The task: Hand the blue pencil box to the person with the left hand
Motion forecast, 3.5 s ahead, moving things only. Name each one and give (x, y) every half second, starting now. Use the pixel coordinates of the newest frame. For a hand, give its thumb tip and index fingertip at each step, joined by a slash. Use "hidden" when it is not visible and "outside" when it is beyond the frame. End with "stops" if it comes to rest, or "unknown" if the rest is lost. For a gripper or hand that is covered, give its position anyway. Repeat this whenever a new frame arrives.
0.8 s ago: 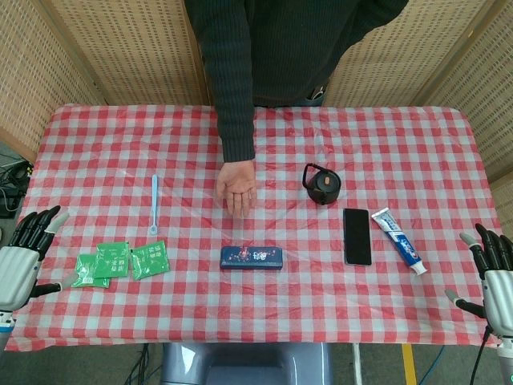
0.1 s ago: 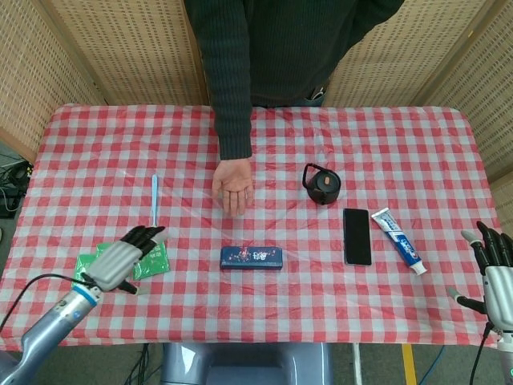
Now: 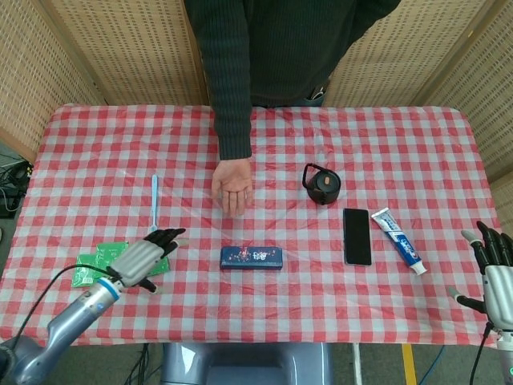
blue pencil box: (251, 257) (251, 257) (251, 257) (250, 259) (246, 250) (231, 209) (228, 191) (231, 194)
left robot hand: (163, 291)/(188, 241) (224, 282)/(243, 239) (246, 278)/(265, 239) (249, 273)/(263, 244) (242, 264)/(259, 235) (230, 224)/(242, 191) (230, 206)/(244, 157) (189, 204)/(199, 139)
right robot hand: (447, 289)/(462, 232) (449, 286)/(463, 230) (454, 284)/(471, 229) (457, 283)/(475, 228) (456, 283)/(473, 228) (454, 282)/(471, 228) (455, 281)/(472, 227) (452, 284)/(468, 229)

